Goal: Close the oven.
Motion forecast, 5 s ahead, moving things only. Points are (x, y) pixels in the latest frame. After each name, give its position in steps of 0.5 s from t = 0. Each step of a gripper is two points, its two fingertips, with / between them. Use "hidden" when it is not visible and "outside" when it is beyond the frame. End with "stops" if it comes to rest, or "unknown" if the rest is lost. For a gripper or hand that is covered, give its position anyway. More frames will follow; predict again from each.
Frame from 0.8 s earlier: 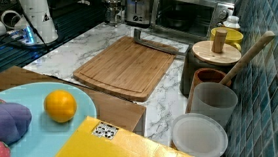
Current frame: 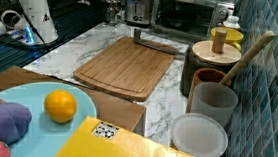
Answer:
toaster oven door: (165, 41) (165, 41) (165, 41) (165, 41) (165, 41) (165, 41) (165, 40) (166, 39) (167, 37) (171, 31) (174, 24)
robot gripper: outside (159, 12)/(164, 11) (153, 22)/(161, 22) (145, 35)/(158, 36) (142, 43)/(157, 45) (147, 46)/(160, 47) (149, 44)/(161, 45) (150, 41)/(162, 43) (152, 36)/(164, 39) (160, 29)/(168, 31) (169, 23)/(173, 24)

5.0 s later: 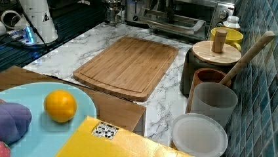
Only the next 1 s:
toaster oven door: (174, 24) (178, 21) (181, 19)

